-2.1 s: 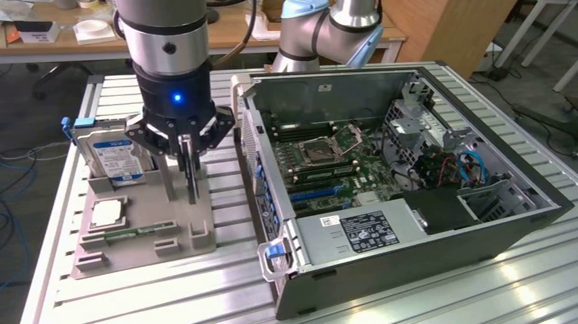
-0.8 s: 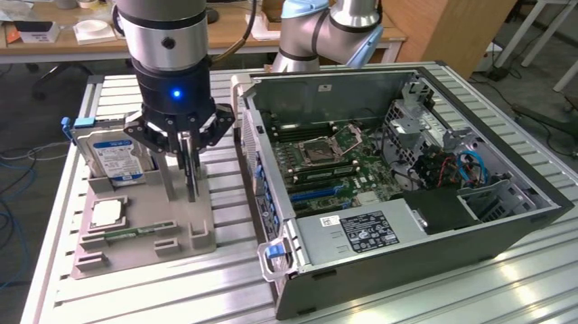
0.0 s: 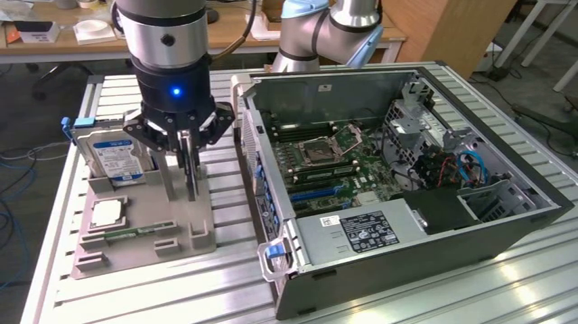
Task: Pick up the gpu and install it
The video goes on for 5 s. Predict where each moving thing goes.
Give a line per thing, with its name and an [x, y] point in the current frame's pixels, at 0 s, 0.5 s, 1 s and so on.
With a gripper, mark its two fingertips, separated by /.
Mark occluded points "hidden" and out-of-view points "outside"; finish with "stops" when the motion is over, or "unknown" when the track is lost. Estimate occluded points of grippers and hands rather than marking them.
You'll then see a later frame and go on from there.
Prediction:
graphics card: [189, 165] [189, 163] [188, 161] [188, 159] [188, 157] [187, 155] [187, 154] stops
gripper: [195, 164]/[183, 166] [195, 163]/[183, 165] [194, 161]/[183, 162] [194, 159]/[182, 161] [194, 158]/[182, 159] [193, 156]/[181, 158] [193, 155]/[181, 157] stops

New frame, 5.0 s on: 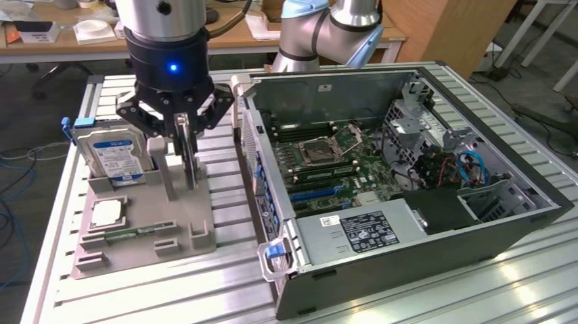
graphics card: [187, 150] [186, 149] [186, 148] [186, 148] [186, 148] [186, 147] [186, 146] [185, 143] [185, 139] [184, 136] [184, 133]
gripper: [192, 152]/[180, 154] [192, 151]/[180, 153] [192, 150]/[180, 152] [192, 149]/[180, 151] [192, 149]/[179, 151] [192, 149]/[180, 151] [192, 148]/[179, 150] [191, 145]/[179, 147] [191, 142]/[178, 144] [190, 139]/[177, 141] [190, 136]/[177, 138]

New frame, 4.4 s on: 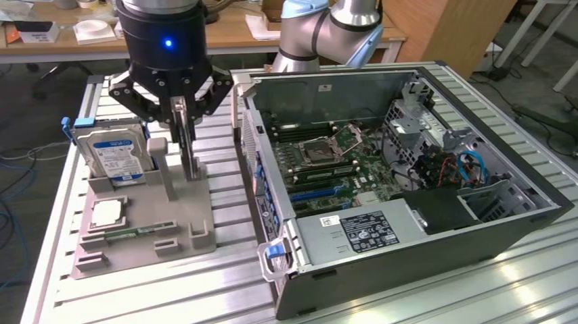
graphics card: [184, 137] [184, 134] [183, 131] [183, 128] [182, 126] [182, 123] [181, 121] [181, 118] [181, 115] stops
gripper: [190, 140]/[178, 141] [190, 137]/[177, 139] [189, 134]/[176, 136] [189, 132]/[176, 133] [189, 129]/[175, 131] [188, 127]/[175, 129] [188, 125]/[174, 126] [187, 122]/[174, 123] [187, 119]/[173, 121] stops

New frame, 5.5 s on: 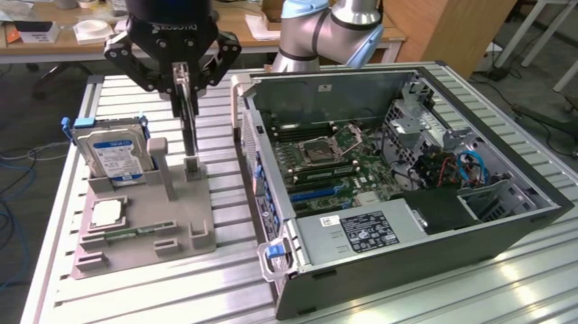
graphics card: [187, 111] [190, 110] [192, 110] [195, 109] [198, 109] [202, 108] [207, 107] [211, 107] [216, 107] [220, 106] [225, 106]
gripper: [193, 115]/[179, 116] [197, 114]/[184, 115] [199, 113]/[186, 115] [200, 113]/[186, 115] [203, 113]/[190, 114] [207, 113]/[194, 114] [212, 112]/[199, 114] [217, 112]/[203, 113] [221, 111]/[208, 113] [225, 111]/[212, 112] [229, 111]/[216, 112]

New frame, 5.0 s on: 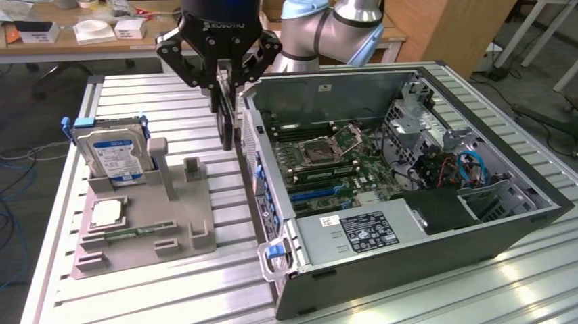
graphics card: [225, 106] [229, 106] [234, 105] [238, 105] [243, 104] [247, 104] [252, 104] [256, 103] [260, 103] [265, 103] [269, 103]
gripper: [229, 111]/[216, 112] [233, 110]/[220, 112] [237, 110]/[224, 111] [241, 109]/[228, 111] [245, 109]/[233, 110] [249, 109]/[237, 110] [253, 108]/[241, 110] [257, 108]/[245, 109] [262, 107]/[250, 109] [266, 107]/[254, 108] [270, 107]/[258, 108]

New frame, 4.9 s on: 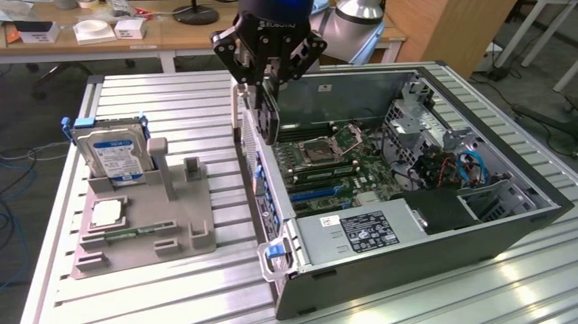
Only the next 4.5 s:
graphics card: [268, 103] [273, 102] [278, 102] [282, 102] [287, 102] [292, 101] [296, 101] [300, 101] [304, 101] [308, 100]
gripper: [269, 107]/[257, 108] [273, 106]/[261, 108] [278, 106]/[267, 107] [282, 105]/[271, 107] [287, 105]/[276, 106] [291, 105]/[280, 106] [296, 104]/[284, 105] [300, 104]/[289, 105] [304, 103]/[293, 105] [307, 103]/[297, 104]

